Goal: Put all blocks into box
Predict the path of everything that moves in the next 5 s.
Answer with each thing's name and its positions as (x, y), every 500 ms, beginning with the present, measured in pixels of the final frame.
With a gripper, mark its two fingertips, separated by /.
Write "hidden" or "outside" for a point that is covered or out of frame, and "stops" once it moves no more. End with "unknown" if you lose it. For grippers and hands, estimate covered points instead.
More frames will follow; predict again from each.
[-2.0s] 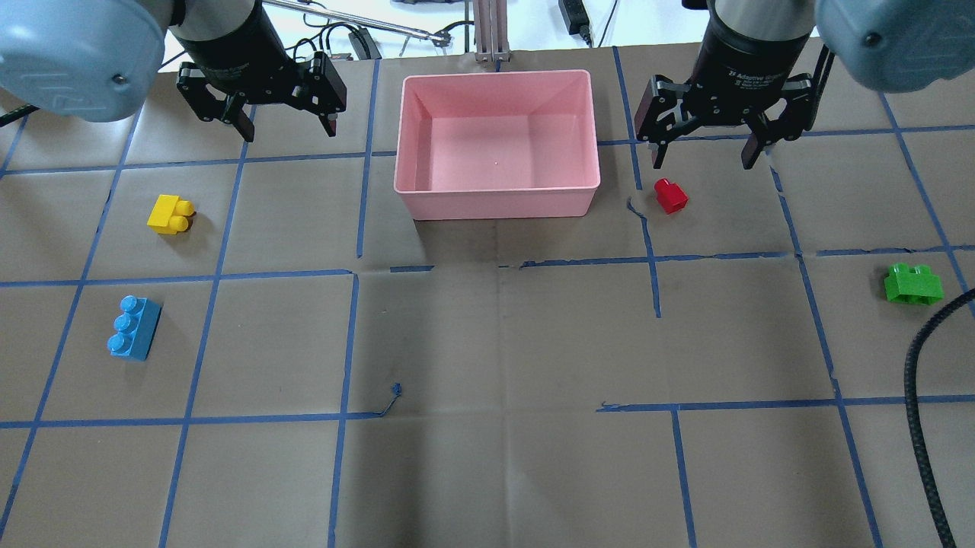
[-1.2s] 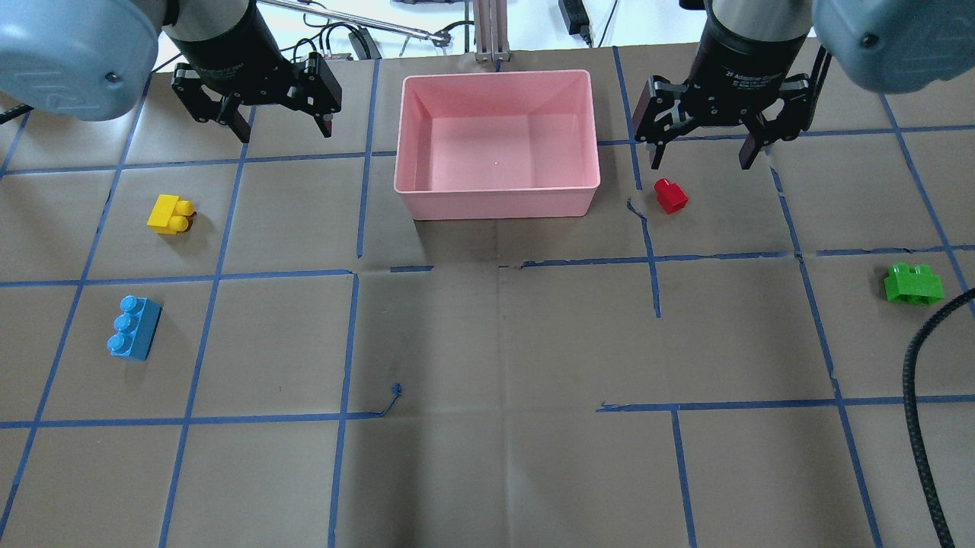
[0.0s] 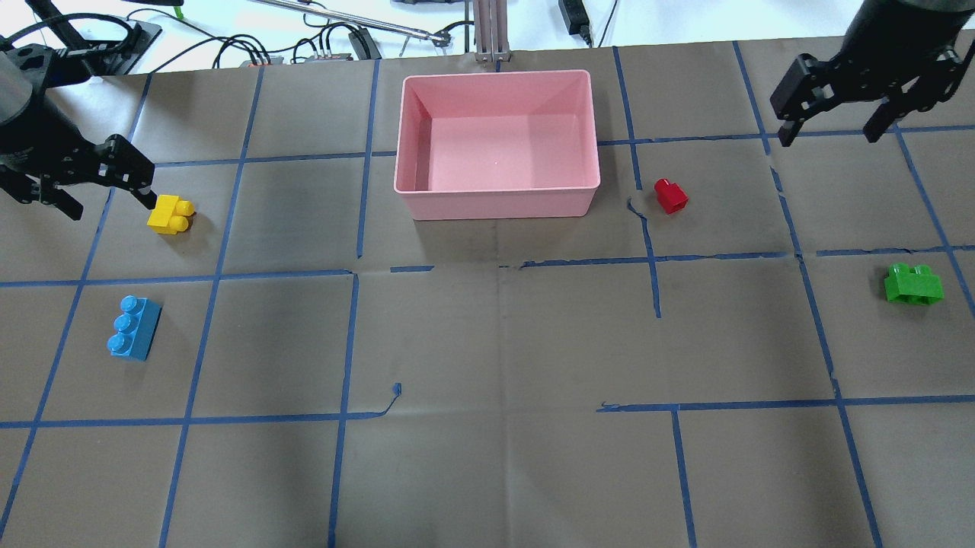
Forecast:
blue block: (134, 327) (134, 327) (134, 327) (133, 328) (129, 329) (136, 236) (240, 156) (384, 122) (448, 155) (469, 166) (469, 166)
green block: (913, 283) (913, 283) (913, 283) (913, 283) (913, 283) (913, 283) (914, 284) (917, 285) (944, 245) (950, 164) (864, 81)
robot's left gripper: (86, 213)/(153, 203) (65, 232)/(119, 238) (91, 286)/(138, 291) (118, 315)/(162, 319) (129, 319)/(148, 321) (123, 238)/(140, 240) (238, 136)/(254, 144) (385, 108)/(398, 120) (449, 121)/(465, 136) (366, 95)/(403, 122) (223, 134)/(265, 154)
robot's right gripper: (785, 143)/(864, 139) (926, 152)/outside outside (946, 212)/outside (899, 254)/(960, 259) (889, 274)/(948, 279) (890, 278)/(945, 283) (895, 279)/(939, 283) (917, 250)/(962, 253) (936, 161)/outside (833, 77)/(884, 75)

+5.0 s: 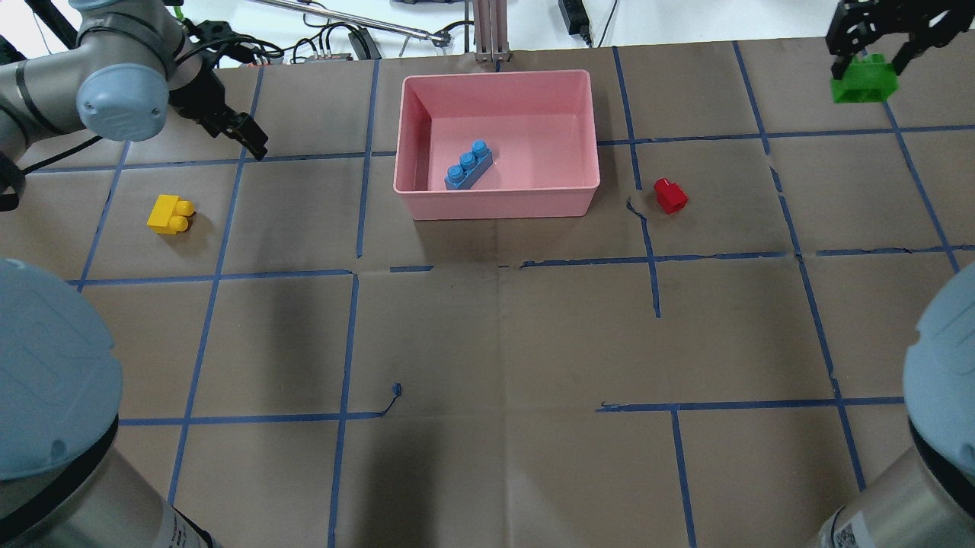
green block: (864, 81) (655, 85) (539, 140) (548, 161) stops
yellow block: (171, 215) (171, 215) (171, 215) (171, 215) (169, 214) (175, 200) (220, 163) (304, 122) (385, 112) (454, 142) (469, 129)
red block: (670, 195) (670, 195) (670, 195) (670, 195) (670, 195) (670, 195) (670, 195) (670, 195) (670, 195) (673, 196) (679, 153)
robot's left gripper: (223, 134)/(265, 154) (153, 185)/(196, 197) (148, 198)/(191, 209) (153, 210)/(195, 221) (163, 216)/(193, 223) (164, 206)/(192, 212) (213, 170)/(245, 172) (305, 117)/(339, 109) (398, 100)/(429, 84) (422, 119)/(464, 101) (383, 124)/(439, 109)
robot's right gripper: (833, 77)/(884, 75) (631, 83)/(678, 83) (522, 135)/(561, 135) (505, 138)/(557, 138) (535, 102)/(593, 104) (622, 94)/(683, 89) (647, 147)/(699, 132) (639, 190)/(683, 171) (641, 197)/(681, 181) (655, 197)/(676, 189) (662, 156)/(679, 150)

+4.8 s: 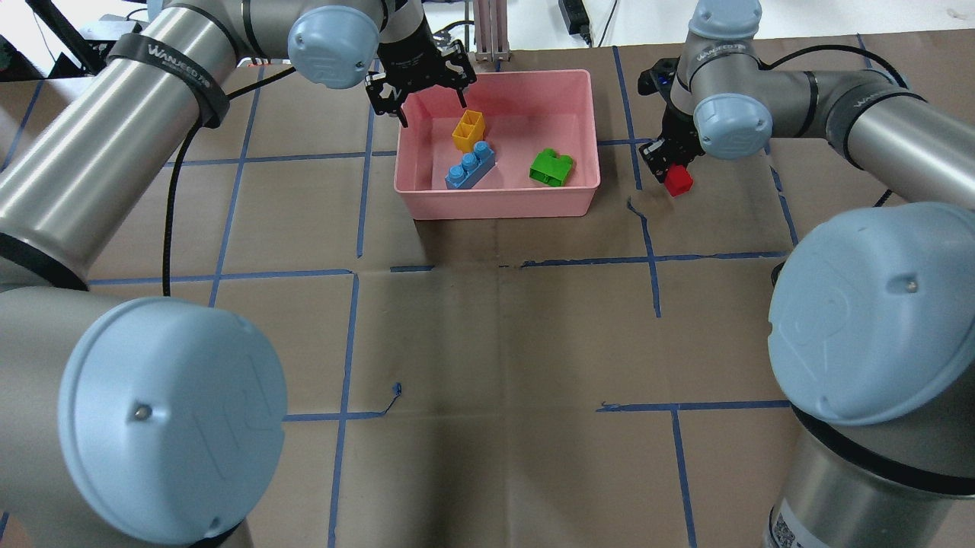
red block: (678, 178) (682, 102) (597, 93) (537, 117) (536, 130) (558, 129) (576, 158) stops
robot's left gripper: (405, 122)/(457, 104) (330, 130)/(393, 120) (255, 120)/(329, 109) (225, 128)/(303, 117) (219, 134)/(298, 122) stops
robot's right gripper: (660, 178)/(677, 172) (663, 103)/(682, 98) (589, 78)/(610, 77) (513, 118)/(533, 119) (508, 136)/(545, 137) (512, 125)/(565, 127) (513, 128)/(566, 129) (545, 119)/(603, 119) (610, 136)/(679, 134) (637, 170)/(715, 169) (648, 165)/(727, 165)

